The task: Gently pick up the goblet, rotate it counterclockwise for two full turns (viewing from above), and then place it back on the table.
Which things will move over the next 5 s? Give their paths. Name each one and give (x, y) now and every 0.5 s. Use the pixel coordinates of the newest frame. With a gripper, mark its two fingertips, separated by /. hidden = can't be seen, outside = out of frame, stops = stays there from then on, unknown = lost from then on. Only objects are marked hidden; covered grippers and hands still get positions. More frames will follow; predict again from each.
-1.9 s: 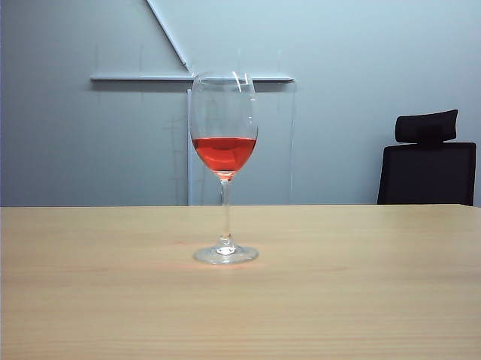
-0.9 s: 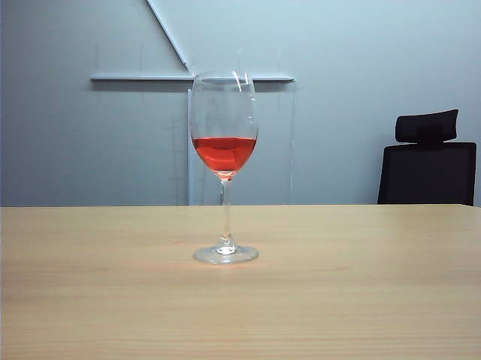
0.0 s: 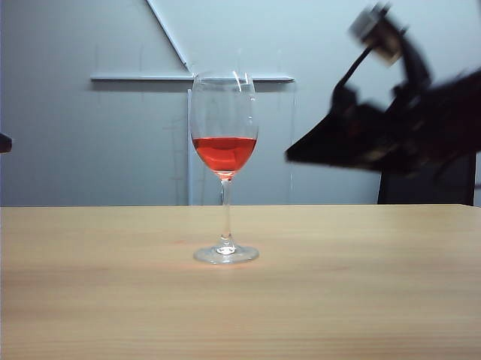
goblet with red liquid: (224, 164) (224, 164) (224, 164) (216, 164) (216, 164) (217, 159) (218, 154) (235, 146) (263, 133) (263, 119) (240, 91)
robot's right gripper: (287, 155)/(328, 161) (223, 186)/(259, 189) (198, 190)/(234, 193) (185, 198)/(216, 200) (193, 185)/(215, 187) (198, 185)/(210, 186) (203, 188)/(206, 189) (216, 170)/(219, 172) (248, 162)/(252, 164) (249, 134)/(253, 134) (235, 127)/(240, 127)

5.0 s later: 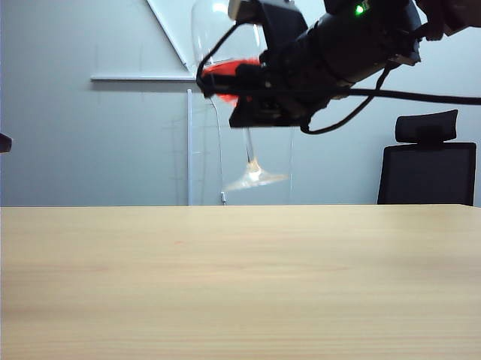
goblet with red liquid: (238, 88) (227, 66) (266, 69) (283, 93) (280, 110) (246, 108) (218, 87) (242, 92) (257, 117) (245, 145) (241, 156)
robot's right gripper: (233, 121)/(238, 121) (219, 99)/(224, 99) (249, 103)/(255, 106) (286, 122)/(290, 125) (257, 134)/(261, 137) (247, 152)/(250, 152) (212, 122)/(216, 121) (226, 109)/(230, 111) (244, 152)/(248, 154) (230, 182)/(234, 182) (230, 185)/(234, 186)

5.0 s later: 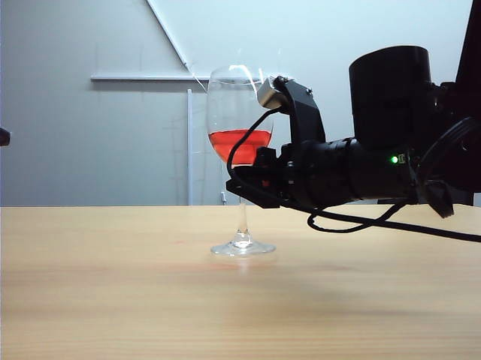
robot's left gripper: (8, 140)/(8, 140) (8, 140)/(8, 140) (7, 140)/(7, 140) outside outside outside outside outside stops
robot's right gripper: (230, 185)/(234, 185) (225, 187)/(237, 187) (228, 204)/(252, 204) (286, 169)/(318, 173) (357, 107)/(358, 107) (390, 88)/(391, 88) (388, 87)/(389, 87) (388, 87)/(389, 87) (388, 87)/(389, 87) (400, 84)/(401, 85) outside

